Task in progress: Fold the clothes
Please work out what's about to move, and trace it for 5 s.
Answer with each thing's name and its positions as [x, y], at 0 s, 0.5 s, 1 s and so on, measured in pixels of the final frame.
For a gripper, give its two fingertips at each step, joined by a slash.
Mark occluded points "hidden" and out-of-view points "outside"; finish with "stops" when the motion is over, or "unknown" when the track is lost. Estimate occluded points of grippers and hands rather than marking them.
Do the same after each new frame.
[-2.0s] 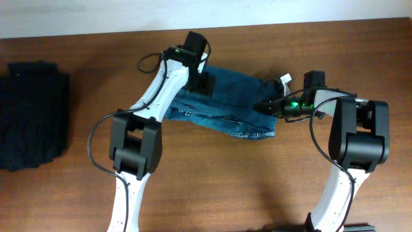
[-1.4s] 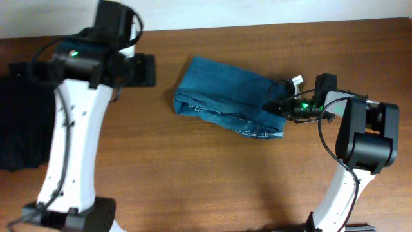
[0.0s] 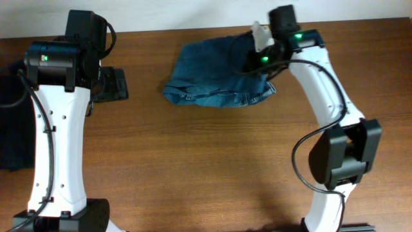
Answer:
folded blue jeans: [220, 73] [227, 24] [204, 41] [174, 74] [167, 97] [164, 115] [164, 115] [164, 129] stops
robot's right gripper: [245, 67]/[248, 66] [240, 20]/[243, 19] [222, 27]/[224, 24] [191, 90]/[192, 87] [168, 123]/[168, 120] [167, 150]/[170, 119] [166, 149]/[171, 117] [169, 130]/[187, 100] [195, 86]/[195, 86] [171, 122]/[171, 122] [161, 130]/[161, 130]

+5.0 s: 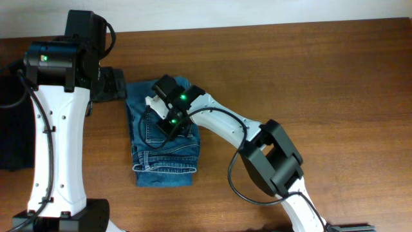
robot's left gripper: [71, 97]/[114, 91] [71, 97]/[114, 91] [71, 97]/[114, 91] [71, 97]/[114, 91] [71, 97]/[114, 91] [71, 97]/[114, 90] [77, 82]/[118, 75] [106, 109]/[139, 101] [126, 150]/[151, 141] [130, 157]/[154, 149] [128, 153]/[152, 144]
robot's right gripper: [161, 130]/[161, 130] [141, 114]/[141, 114] [161, 123]/[165, 120] [268, 52]/[298, 52] [349, 63]/[378, 76] [368, 68]/[396, 84] stops

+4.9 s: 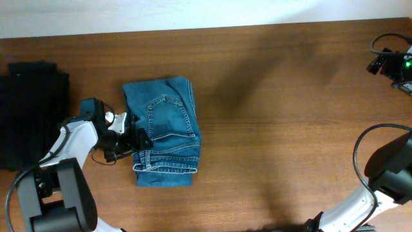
folded blue jeans: [164, 131] [164, 131] [164, 131] [164, 131] [165, 131] [166, 131] [169, 131] [174, 130] [179, 130] [173, 126] [164, 121]
robot's left gripper: [128, 153]/[152, 144] [130, 151]/[153, 142] [131, 149]/[153, 141] [132, 149]/[154, 140] [140, 143]/[158, 134] [143, 143]/[157, 135] [143, 143]/[160, 133] [146, 142]/[163, 134] [156, 145]/[164, 142] [160, 145]/[161, 145] [142, 129]/[144, 128]

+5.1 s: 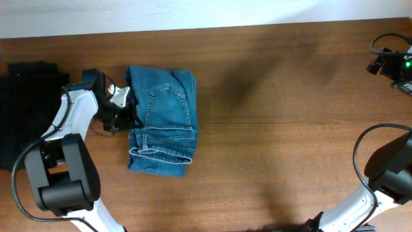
folded blue jeans: [162, 120] [123, 105] [87, 94] [63, 96] [38, 102] [23, 114] [22, 117] [19, 120] [20, 121] stops
robot's left gripper: [139, 125]/[141, 125] [111, 106]/[113, 106] [72, 97]/[76, 97] [46, 100]/[50, 99] [6, 108]/[10, 107] outside outside/[1, 118] outside [28, 116]/[28, 116] [44, 149]/[44, 149] outside

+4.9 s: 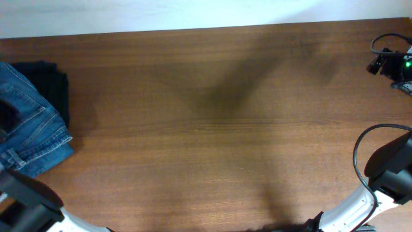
robot's left gripper: [20, 121]/[20, 121] outside [5, 148]/[19, 134] outside/[1, 107] outside outside/[17, 152] outside/[28, 166] outside/[28, 166] outside/[28, 166] outside/[17, 150] outside/[10, 140]

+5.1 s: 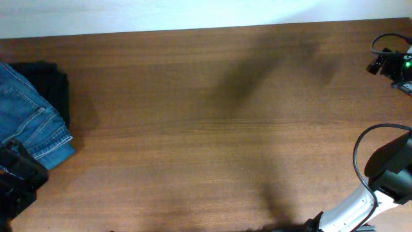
robot's right gripper: [368, 68]/[396, 84] [368, 68]/[396, 84] [323, 48]/[355, 56] [235, 61]/[267, 52] [217, 93]/[250, 66] [277, 159]/[313, 128] [278, 145]/[315, 127] [276, 142]/[313, 126] [271, 142]/[305, 129] [266, 149]/[298, 136] [267, 149]/[298, 136]

